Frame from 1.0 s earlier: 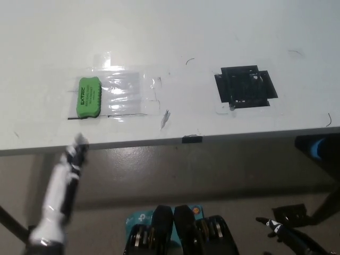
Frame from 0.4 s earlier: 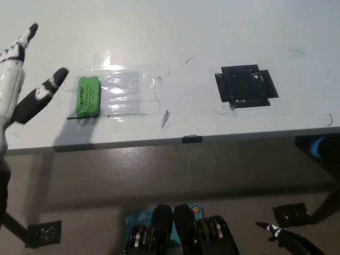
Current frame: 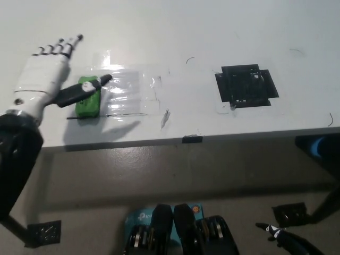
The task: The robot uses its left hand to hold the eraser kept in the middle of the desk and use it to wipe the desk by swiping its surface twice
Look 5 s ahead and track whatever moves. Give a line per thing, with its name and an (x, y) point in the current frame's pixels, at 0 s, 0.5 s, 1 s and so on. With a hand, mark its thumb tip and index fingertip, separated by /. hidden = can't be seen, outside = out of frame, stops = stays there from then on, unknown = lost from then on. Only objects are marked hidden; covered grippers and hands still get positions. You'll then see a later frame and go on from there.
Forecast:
green whiteboard eraser: (89, 97) (89, 97) (97, 98) (109, 99) (113, 101) (115, 102) (112, 102) (112, 102) (112, 102) (133, 100) (174, 103)
left robot hand: (110, 76)/(81, 37) (105, 107)/(83, 75) (116, 113)/(87, 85) (128, 112)/(100, 86) (135, 116)/(108, 87) (144, 123)/(120, 88) (154, 135)/(131, 95) (154, 140)/(131, 100) (154, 124)/(128, 93) (177, 119)/(150, 90) (219, 126)/(193, 94)
right robot hand: (265, 254)/(256, 225) (267, 254)/(258, 223) (269, 252)/(261, 219) (271, 252)/(262, 219) (271, 253)/(261, 220) (270, 252)/(261, 220) (271, 250)/(261, 219) (270, 248)/(261, 217) (271, 247)/(261, 215) (270, 244)/(260, 212) (266, 239)/(256, 208)

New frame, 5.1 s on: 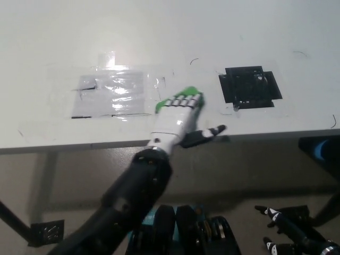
green whiteboard eraser: (180, 103) (219, 107) (219, 106) (183, 101) (109, 92) (67, 97) (59, 100) stops
left robot hand: (225, 127)/(199, 95) (268, 139)/(242, 102) (266, 141)/(242, 103) (228, 132)/(205, 96) (157, 112)/(130, 83) (116, 105)/(85, 83) (106, 99)/(74, 80) (105, 71)/(77, 53) (105, 67)/(84, 41) (108, 157)/(99, 139) (122, 209)/(120, 201)
right robot hand: (265, 238)/(256, 207) (260, 233)/(250, 206) (260, 232)/(250, 205) (262, 232)/(252, 206) (265, 234)/(255, 208) (272, 241)/(262, 217) (275, 244)/(265, 220) (278, 245)/(269, 221) (279, 244)/(269, 221) (279, 241)/(269, 218) (279, 240)/(270, 216)

